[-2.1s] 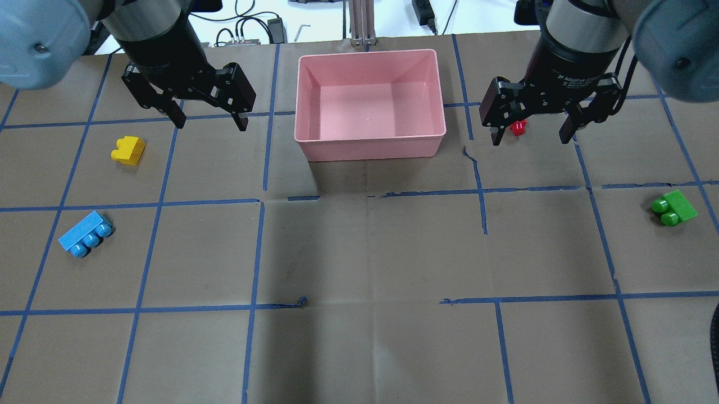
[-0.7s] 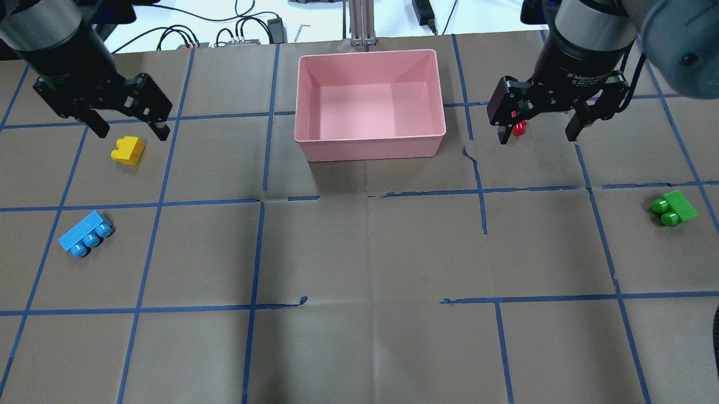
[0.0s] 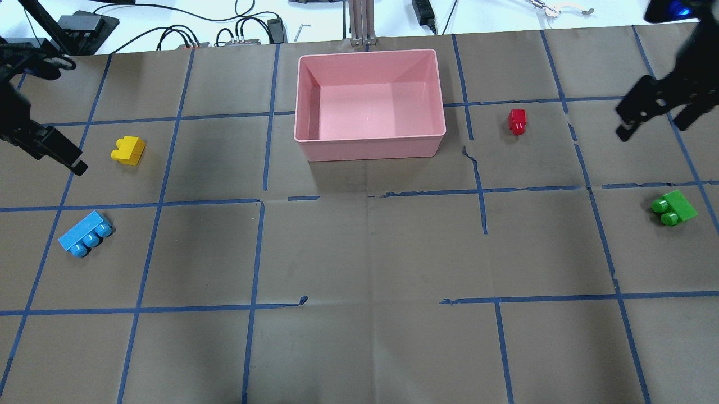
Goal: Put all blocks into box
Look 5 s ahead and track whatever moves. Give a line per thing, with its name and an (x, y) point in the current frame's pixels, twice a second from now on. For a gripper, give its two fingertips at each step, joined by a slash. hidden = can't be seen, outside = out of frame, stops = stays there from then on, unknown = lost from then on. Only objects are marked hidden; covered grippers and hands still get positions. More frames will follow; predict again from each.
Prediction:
blue block: (85, 233) (85, 233) (85, 233) (85, 233) (85, 233) (85, 233) (85, 231) (88, 209) (139, 155) (218, 102) (295, 89)
green block: (673, 208) (673, 208) (673, 208) (673, 208) (673, 208) (673, 208) (673, 208) (673, 207) (682, 196) (697, 170) (695, 139)
robot's left gripper: (45, 165)/(79, 182) (56, 190)/(79, 215) (70, 211)/(89, 235) (80, 220)/(97, 244) (87, 225)/(103, 250) (88, 224)/(103, 249) (93, 226)/(103, 244) (94, 203)/(105, 221) (145, 147)/(158, 164) (219, 90)/(235, 107) (299, 75)/(318, 90)
robot's right gripper: (656, 141)/(707, 129) outside outside (679, 209)/(711, 192) (666, 217)/(698, 199) (661, 218)/(693, 200) (656, 217)/(686, 201) (656, 213)/(677, 202) (663, 204)/(684, 192) (679, 176)/(703, 165) (677, 140)/(704, 132)

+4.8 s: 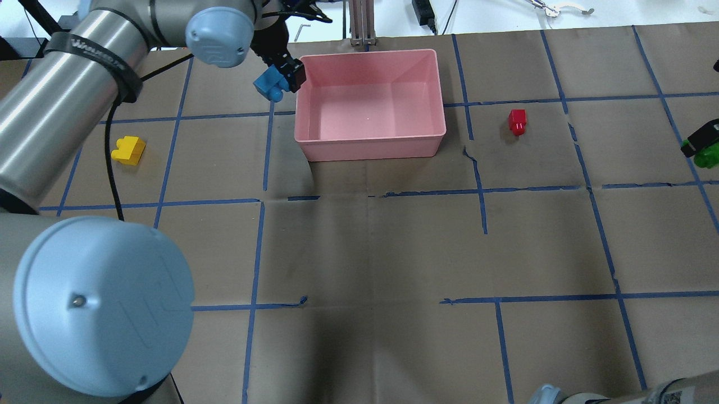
blue block: (276, 81) (332, 107) (343, 119) stops
green block: (704, 149) (676, 117) (628, 107) (566, 107) (476, 108) (424, 98) (406, 103) (392, 132) stops
yellow block: (128, 150) hidden (128, 150) (128, 150) (128, 150) (128, 150) (128, 150) (128, 150) (128, 150) (128, 144) (184, 118)
robot's left gripper: (277, 73)/(295, 88) (323, 84)/(343, 98) (295, 80)/(325, 99) (202, 104)/(237, 118) (131, 127)/(161, 144) (103, 134)/(136, 146) (105, 144)/(136, 153) (109, 148)/(139, 157) (115, 152)/(139, 159) (120, 147)/(135, 152) (173, 120)/(174, 120)
robot's right gripper: (685, 153)/(710, 143) (646, 118)/(677, 113) (599, 107)/(634, 104) (539, 109)/(576, 107) (450, 108)/(485, 108) (404, 99)/(434, 99) (393, 103)/(420, 103) (386, 113)/(415, 114) (380, 94)/(421, 94) (430, 67)/(475, 68) (504, 67)/(550, 68)

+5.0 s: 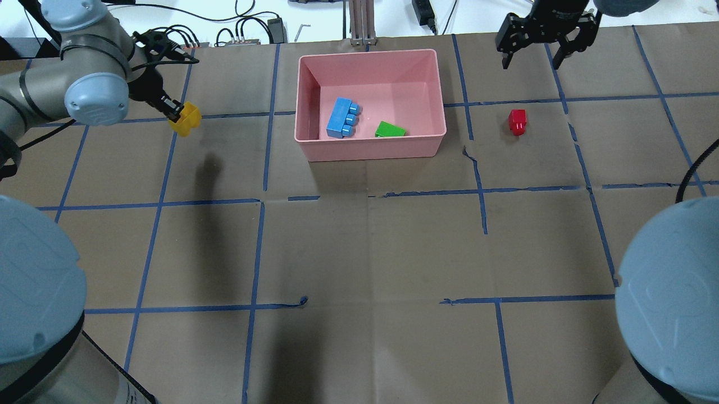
yellow block: (185, 118) (250, 99) (295, 95) (364, 104) (403, 111) stops
red block: (517, 122) (517, 122) (517, 122) (517, 122) (517, 122) (517, 119) (496, 101) (476, 83) (438, 76) (390, 88) (377, 101)
robot's left gripper: (174, 119)/(175, 120) (239, 95)/(240, 96) (315, 83)/(316, 84) (334, 86)/(343, 98) (300, 82)/(323, 111) (243, 87)/(274, 114) (188, 108)/(234, 122) (168, 122)/(222, 125) stops
robot's right gripper: (504, 68)/(551, 68) (514, 108)/(555, 107) (504, 119)/(541, 119) (502, 123)/(536, 123) (505, 126)/(530, 126) (512, 123)/(526, 122) (527, 92)/(542, 92) (509, 71)/(527, 71) (418, 84)/(436, 85) (378, 95)/(394, 96) (369, 102)/(394, 103)

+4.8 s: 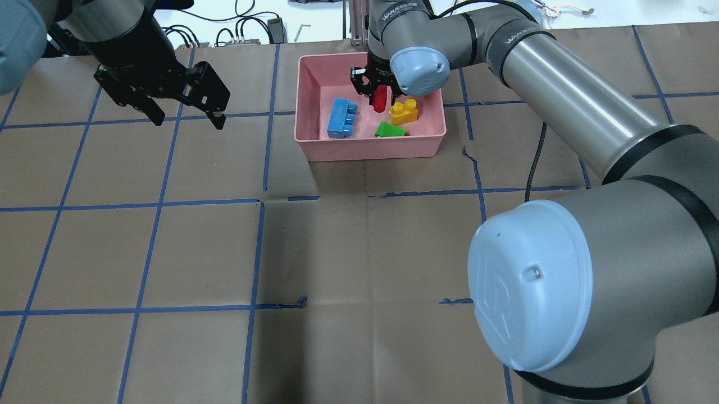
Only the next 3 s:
red block: (380, 99) (371, 106) (364, 111) stops
robot's right gripper: (373, 102)/(391, 103) (366, 93)/(405, 94) (388, 93)/(433, 94) (448, 124)/(499, 121) (493, 155)/(552, 149) (497, 148)/(558, 142) (494, 144)/(554, 139)

